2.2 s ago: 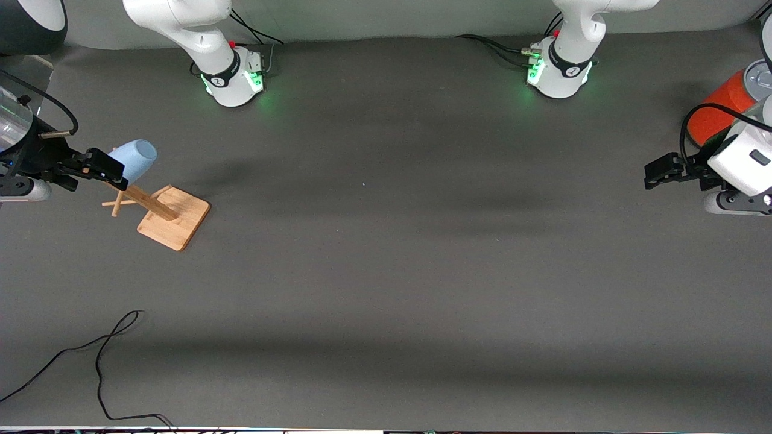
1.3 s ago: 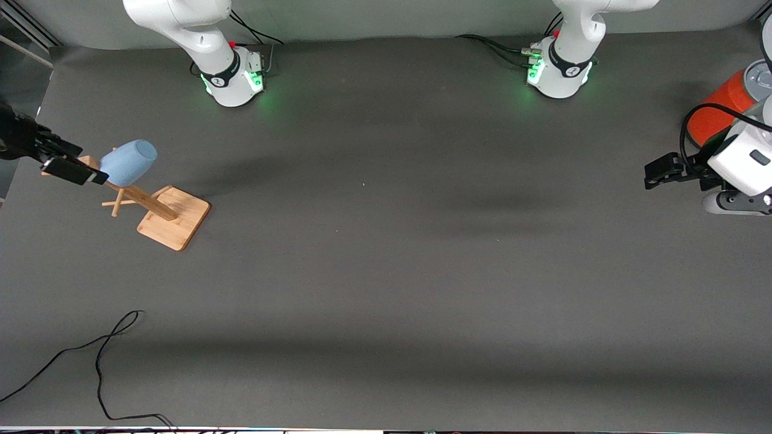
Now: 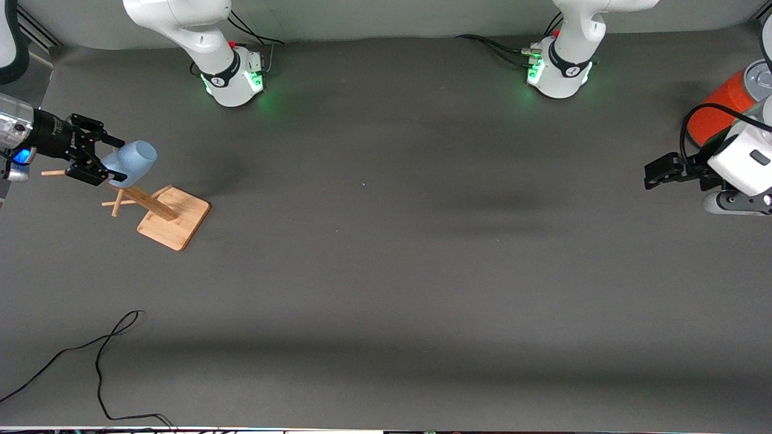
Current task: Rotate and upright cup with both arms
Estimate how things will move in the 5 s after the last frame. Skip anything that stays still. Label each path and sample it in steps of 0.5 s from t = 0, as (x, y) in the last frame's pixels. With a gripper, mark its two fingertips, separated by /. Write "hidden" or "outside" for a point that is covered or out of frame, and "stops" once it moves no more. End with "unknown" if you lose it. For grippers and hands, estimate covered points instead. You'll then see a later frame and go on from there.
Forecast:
light blue cup: (129, 162) (130, 162) (131, 163) (134, 160) (154, 157) (224, 166) (327, 189) (390, 195) (407, 194) stops
robot's right gripper: (123, 146)/(125, 177) (132, 148)/(135, 180) (136, 152)/(138, 178) (136, 150)/(138, 176) (154, 144)/(155, 172) (230, 151)/(232, 181) (331, 177)/(334, 207) (388, 184)/(391, 209) (404, 185)/(407, 207) (406, 183)/(411, 210) (406, 174)/(414, 202)

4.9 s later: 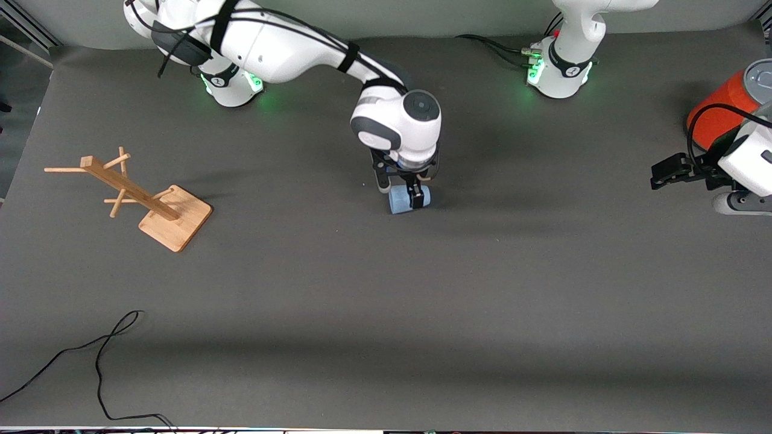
robot's left gripper: (655, 185)/(707, 185) (652, 182)/(703, 182) (606, 178)/(655, 178) (505, 167)/(553, 162) (402, 168)/(442, 157) (372, 173)/(402, 161) (378, 181)/(404, 168) (392, 194)/(416, 181) (394, 195)/(418, 182) (404, 197)/(427, 184) (412, 193)/(422, 187)
robot's right gripper: (405, 177)/(412, 205) (376, 168)/(391, 199) (278, 182)/(301, 214) (159, 195)/(194, 215) (71, 195)/(111, 204) (72, 201)/(114, 204) (85, 207)/(126, 210) (84, 211)/(126, 213) stops

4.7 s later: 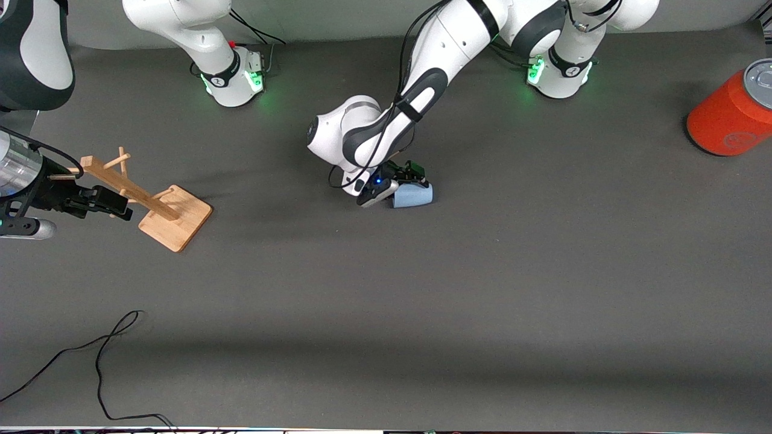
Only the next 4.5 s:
light blue cup: (411, 195) (415, 201) (419, 206) (423, 208) (426, 199) stops
robot's left gripper: (405, 197)/(427, 185) (414, 190)/(418, 188) (420, 199)/(422, 198) (431, 206)/(432, 206) (436, 202)/(438, 202) (433, 200)/(437, 199) (423, 199)/(449, 197) (426, 174)/(461, 170) (519, 167)/(560, 163) (605, 171)/(650, 170)
robot's right gripper: (87, 214)/(128, 216) (85, 214)/(127, 216) (85, 214)/(127, 216) (89, 214)/(131, 216) (92, 221)/(134, 222) (108, 238)/(149, 239) (103, 238)/(145, 239) (99, 237)/(140, 239) (93, 233)/(136, 234) (87, 223)/(131, 224)

